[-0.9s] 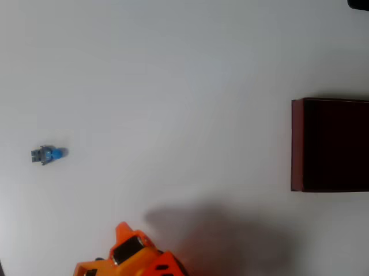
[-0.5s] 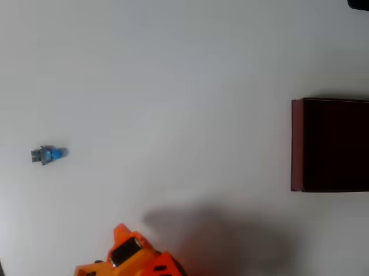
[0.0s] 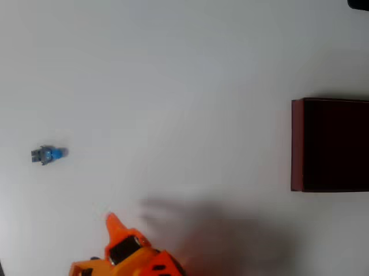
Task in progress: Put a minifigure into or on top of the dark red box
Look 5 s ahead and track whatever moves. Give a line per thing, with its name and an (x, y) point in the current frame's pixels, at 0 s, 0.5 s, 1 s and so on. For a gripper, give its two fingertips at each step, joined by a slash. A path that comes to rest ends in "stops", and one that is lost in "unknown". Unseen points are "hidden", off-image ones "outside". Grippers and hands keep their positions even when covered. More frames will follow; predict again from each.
orange robot gripper: (110, 214)/(121, 232) (76, 205)/(81, 227) (42, 178)/(50, 202) (27, 159)/(34, 185) (38, 151)/(43, 178) (49, 143)/(51, 170) (52, 141)/(52, 168) (53, 140)/(52, 166) (54, 140)/(52, 164) (51, 149)/(51, 162) (67, 149)/(65, 162)

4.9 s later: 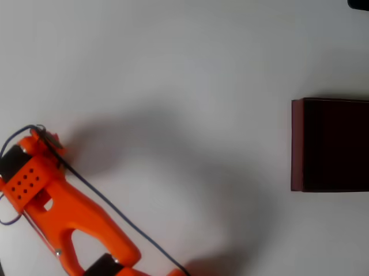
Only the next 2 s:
gray and blue minifigure: hidden (119, 158) (282, 162) hidden (365, 151)
orange robot gripper: (51, 148)/(50, 162) (132, 150)/(126, 164) (291, 162)/(283, 169) (362, 168)/(349, 166) (282, 153)/(272, 157)

